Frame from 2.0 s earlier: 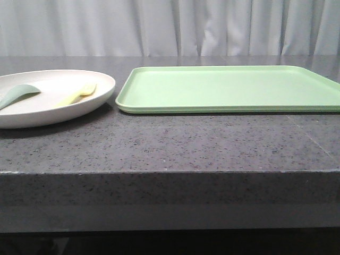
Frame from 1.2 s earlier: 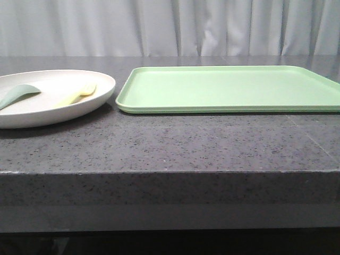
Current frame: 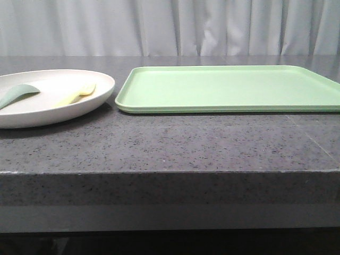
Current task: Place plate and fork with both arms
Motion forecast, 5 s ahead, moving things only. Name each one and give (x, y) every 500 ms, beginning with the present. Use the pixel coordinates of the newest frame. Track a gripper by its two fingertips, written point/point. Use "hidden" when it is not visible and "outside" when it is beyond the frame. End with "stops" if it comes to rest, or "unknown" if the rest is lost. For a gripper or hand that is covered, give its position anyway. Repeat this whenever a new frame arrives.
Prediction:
round white plate: (40, 98) (40, 98) (40, 98) (40, 98) (40, 98) (40, 98) (41, 98) (44, 92) (57, 57) (115, 34) (214, 57)
yellow plastic fork: (75, 96) (75, 96) (75, 96) (75, 96) (75, 96) (75, 96) (75, 96) (78, 89) (95, 55) (153, 33) (245, 58)
grey-green spoon: (15, 96) (15, 96) (15, 96) (15, 96) (15, 96) (15, 96) (15, 95) (19, 88) (30, 55) (88, 34) (184, 58)
robot's left gripper: outside outside outside outside outside outside/(24, 141) outside/(27, 148) (12, 146)/(17, 145) (4, 110)/(6, 109) (99, 72)/(100, 71) (199, 95)/(200, 95)

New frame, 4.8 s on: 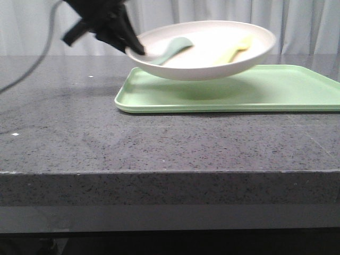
round white plate: (201, 50) (240, 70) (238, 81) stops
yellow plastic fork: (233, 52) (267, 70) (265, 82) (266, 82) (266, 82) (266, 82) (266, 82) (266, 82) (266, 82) (266, 79) (266, 65)
grey-green spoon: (171, 50) (209, 71) (209, 79) stops
robot's left gripper: (176, 90)/(177, 89) (213, 107)/(214, 106) (209, 105)/(221, 98) (222, 38)/(223, 37) (140, 22)/(140, 22) outside outside outside stops
robot's right gripper: outside outside outside outside outside outside outside outside (253, 37)/(291, 48) (242, 79)/(277, 87) (250, 85)/(269, 89)

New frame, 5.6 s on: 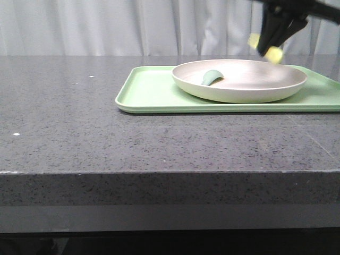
yellow plastic fork: (266, 48) (317, 60) (318, 79) (315, 86) (312, 91) stops
robot's right gripper: (265, 51)/(271, 52) (318, 63)/(324, 63) (317, 81)/(323, 82) (311, 49)/(332, 51) outside outside outside outside stops

